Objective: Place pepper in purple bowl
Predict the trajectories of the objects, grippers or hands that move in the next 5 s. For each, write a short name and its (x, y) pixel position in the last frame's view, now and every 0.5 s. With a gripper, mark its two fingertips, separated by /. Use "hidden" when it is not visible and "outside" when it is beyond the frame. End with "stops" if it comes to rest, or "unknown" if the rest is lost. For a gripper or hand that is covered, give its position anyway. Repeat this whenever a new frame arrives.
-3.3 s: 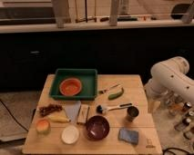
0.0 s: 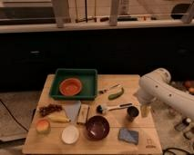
robot's right gripper: (144, 117)/(135, 97) (144, 116)/(135, 96) (141, 111)/(129, 93) (137, 107)/(123, 90) (132, 104)/(119, 89) (129, 103)/(116, 89) (126, 103)/(114, 89) (124, 103)/(113, 89) (124, 103)/(114, 90) (125, 103)/(115, 90) (126, 104)/(116, 91)

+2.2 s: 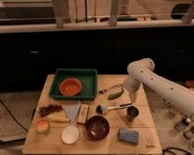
robot's right gripper: (132, 104)/(118, 89) (128, 103)/(115, 89) (125, 103)/(113, 89) (124, 103)/(113, 89) (125, 103)/(114, 90) (125, 103)/(115, 90) (126, 103)/(118, 91) (126, 101)/(121, 93) (125, 98)/(123, 95) (127, 100)/(123, 93) (129, 101)/(123, 90)

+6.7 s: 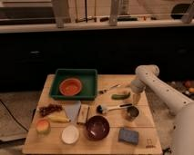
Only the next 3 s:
robot's right gripper: (134, 105)/(126, 90) (135, 104)/(127, 89) (132, 103)/(123, 88) (129, 103)/(120, 89) (123, 101)/(118, 94) (121, 98)/(121, 97) (122, 95)/(121, 94)

